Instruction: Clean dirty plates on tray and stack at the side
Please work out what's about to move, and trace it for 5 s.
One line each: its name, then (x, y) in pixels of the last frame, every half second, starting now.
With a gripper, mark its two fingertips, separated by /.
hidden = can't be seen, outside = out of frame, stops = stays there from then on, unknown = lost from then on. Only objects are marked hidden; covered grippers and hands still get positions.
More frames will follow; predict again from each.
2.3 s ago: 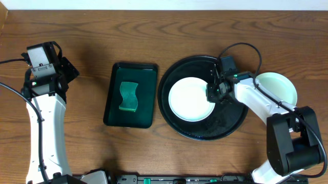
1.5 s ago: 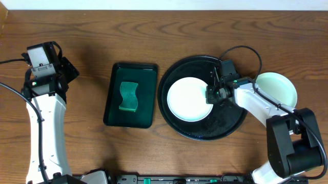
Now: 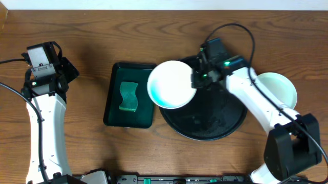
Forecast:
white plate: (172, 84) (148, 77) (134, 76) (128, 75) (131, 68) (134, 62) (135, 61) (135, 61) (136, 67) (141, 74) (194, 68)
robot's right gripper: (194, 82)/(194, 82) (170, 74)/(170, 74) (157, 69)/(157, 69) (146, 65)/(146, 65) (144, 59)/(144, 59) (146, 56)/(146, 56) (146, 56)/(146, 56) (146, 56)/(146, 56) (149, 60)/(149, 60) (161, 69)/(161, 69) (207, 56)/(207, 56)

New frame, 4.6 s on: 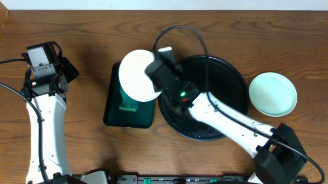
white plate: (142, 76) (207, 66) (255, 70) (274, 90) (273, 93) stops
robot's right gripper: (164, 69)/(164, 69) (227, 55)/(227, 55) (294, 78)/(294, 78) (294, 106)/(294, 106) (279, 99)/(291, 110) (214, 91)/(225, 91) (163, 112)/(172, 105) (160, 118)/(168, 113) (166, 124)/(170, 122) stops

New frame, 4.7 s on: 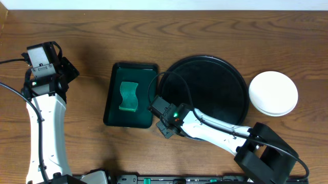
robot's right gripper: (168, 125)/(169, 124) (167, 127)/(170, 124) (169, 124)/(169, 124) (165, 126)/(166, 126) (161, 130)/(166, 125) (177, 95)/(187, 89) (211, 75)/(236, 73) (213, 75)/(238, 72) (213, 75)/(238, 72) (214, 74)/(238, 72) (219, 66)/(247, 63)

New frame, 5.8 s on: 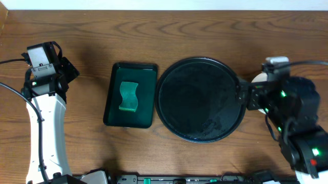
robot's right gripper: (238, 78)/(271, 75) (254, 104)/(290, 102) (256, 117)/(291, 117) (243, 108)/(274, 106) (244, 101)/(275, 96) (235, 106)/(262, 103) (238, 105)/(267, 104) (242, 105)/(270, 104) stops

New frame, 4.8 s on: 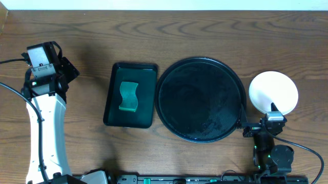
robot's left gripper: (46, 81)/(65, 68) (46, 81)/(65, 68) (46, 81)/(65, 68) (46, 81)/(65, 68) (46, 81)/(65, 68) (46, 81)/(65, 68) (50, 79)/(68, 66) (50, 73)/(69, 59) (53, 75)/(73, 62) (51, 76)/(70, 62) (40, 83)/(62, 69)

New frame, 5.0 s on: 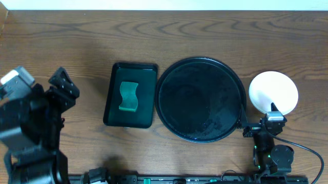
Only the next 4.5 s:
robot's left gripper: (40, 83)/(62, 69) (35, 91)/(59, 77) (40, 101)/(65, 90) (50, 125)/(76, 120) (62, 133)/(86, 131) (30, 136)/(59, 138) (24, 127)/(54, 132) (44, 109)/(71, 113) (65, 99)/(88, 100) (78, 98)/(98, 96)

